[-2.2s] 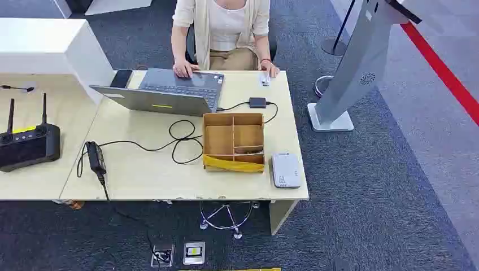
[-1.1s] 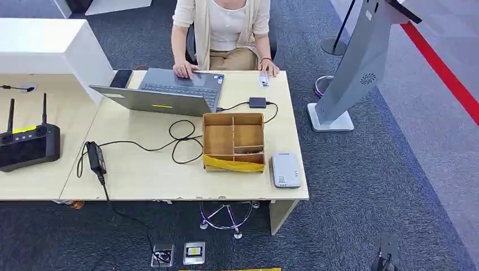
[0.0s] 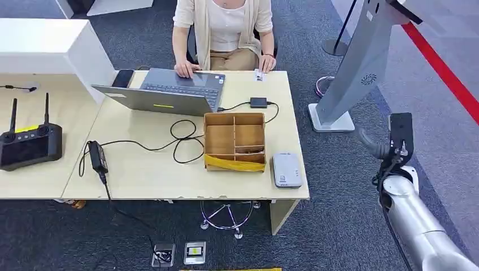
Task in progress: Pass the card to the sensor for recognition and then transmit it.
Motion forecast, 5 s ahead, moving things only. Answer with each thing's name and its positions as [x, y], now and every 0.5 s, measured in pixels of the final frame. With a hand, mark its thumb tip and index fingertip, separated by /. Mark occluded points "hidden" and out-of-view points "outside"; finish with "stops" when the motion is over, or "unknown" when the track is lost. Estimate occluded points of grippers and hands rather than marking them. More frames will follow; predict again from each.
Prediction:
white printed card: [259, 75] [272, 81] [286, 88] [296, 98] [293, 107] [287, 108] [285, 107] [283, 116] [284, 124] [289, 134] [292, 145]
right robot hand: [360, 130]/[392, 124] [334, 126]/[364, 112] [309, 123]/[336, 100] [292, 120]/[317, 87] [284, 123]/[305, 84] [275, 127]/[292, 88] [280, 123]/[286, 100] [287, 122]/[285, 113] [291, 126]/[287, 118] [296, 134]/[292, 127] [300, 145]/[296, 138]
human hand on the right: [260, 69]/[264, 73] [269, 75]/[272, 80] [279, 81]/[280, 87] [287, 89]/[286, 96] [286, 97]/[283, 102] [283, 99]/[277, 102] [281, 98]/[275, 101] [282, 107]/[275, 110] [267, 47]/[267, 46] [233, 34]/[234, 38] [216, 57]/[213, 66]

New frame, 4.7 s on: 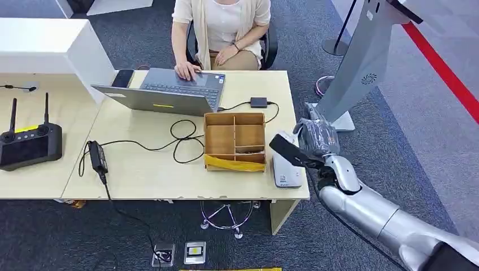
white printed card: [291, 139] [293, 148] [293, 154] [290, 159] [288, 159] [289, 159] [290, 159] [283, 144] [264, 106] [245, 94] [235, 97]
right robot hand: [299, 139]/[294, 133] [301, 148]/[296, 142] [302, 154]/[297, 147] [299, 162]/[296, 156] [297, 161]/[293, 156] [298, 161]/[294, 156] [298, 161]/[295, 156] [290, 145]/[286, 140] [270, 106]/[265, 100] [250, 93]/[245, 87] [241, 97]/[235, 92]
human hand on the right: [218, 55]/[216, 64] [214, 58]/[212, 67] [214, 58]/[212, 67] [214, 58]/[212, 67] [214, 58]/[212, 67] [214, 58]/[212, 67] [214, 58]/[212, 67] [214, 56]/[211, 64] [214, 48]/[211, 55] [229, 47]/[228, 55] [238, 66]/[240, 75]

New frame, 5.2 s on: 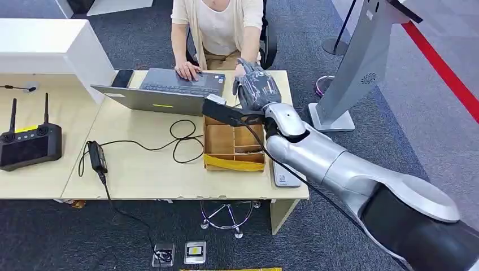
white printed card: [234, 97] hidden hidden hidden hidden [267, 82] stops
right robot hand: [239, 99]/[234, 94] [233, 101]/[234, 80] [226, 103]/[234, 66] [228, 113]/[240, 68] [235, 129]/[250, 80] [242, 146]/[257, 94] [247, 165]/[257, 116] [237, 169]/[239, 123] [229, 167]/[231, 123] [228, 165]/[232, 126] [230, 164]/[233, 131]
human hand on the right: [237, 78]/[240, 87] [248, 72]/[251, 81] [258, 67]/[262, 74] [264, 66]/[268, 73] [265, 69]/[270, 74] [259, 70]/[263, 74] [223, 60]/[222, 68] [216, 58]/[213, 67] stops

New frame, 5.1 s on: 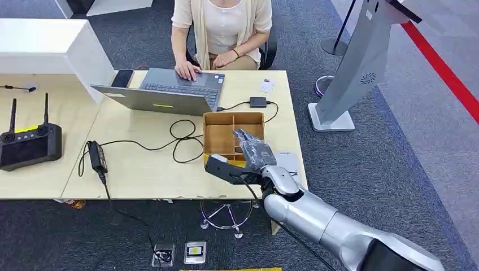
thin key card: [249, 151] [249, 151] [249, 151] [249, 151] [249, 151] [249, 151] [249, 150] [248, 149] [245, 135] [243, 114] hidden
right robot hand: [231, 164]/[234, 132] [232, 165]/[234, 133] [235, 159]/[239, 129] [237, 159]/[240, 130] [239, 157]/[242, 133] [242, 156]/[244, 136] [244, 154]/[244, 139] [246, 153]/[245, 142] [246, 138]/[243, 129] [243, 115]/[238, 107] [244, 96]/[240, 88]
human hand on the left: [201, 70]/[195, 79] [201, 70]/[195, 79] [198, 46]/[192, 52] outside outside outside outside outside [224, 4]/[222, 0] [201, 38]/[195, 42] [190, 62]/[182, 69]
human hand on the right: [216, 58]/[213, 67] [216, 58]/[213, 67] [216, 58]/[213, 67] [216, 57]/[213, 65] [216, 57]/[213, 65] [216, 56]/[213, 64] [216, 56]/[213, 64] [216, 56]/[213, 64] [216, 56]/[213, 64] [216, 56]/[213, 64] [230, 50]/[227, 59]

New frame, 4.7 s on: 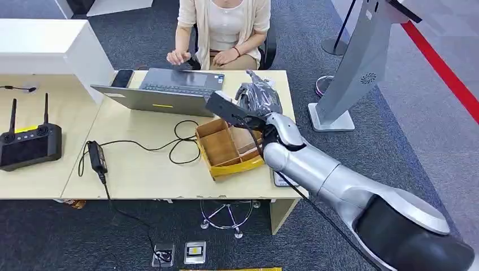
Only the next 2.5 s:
right robot hand: [242, 106]/[237, 99] [246, 88]/[242, 81] [253, 88]/[249, 80] [250, 88]/[253, 72] [251, 88]/[264, 61] [274, 92]/[287, 68]
human hand on the left: [190, 55]/[182, 63] [190, 66]/[183, 73] stops
human hand on the right: [216, 56]/[213, 64] [239, 46]/[236, 55] [251, 74]/[254, 82] [255, 73]/[259, 81] [264, 62]/[268, 70] [254, 67]/[260, 73]

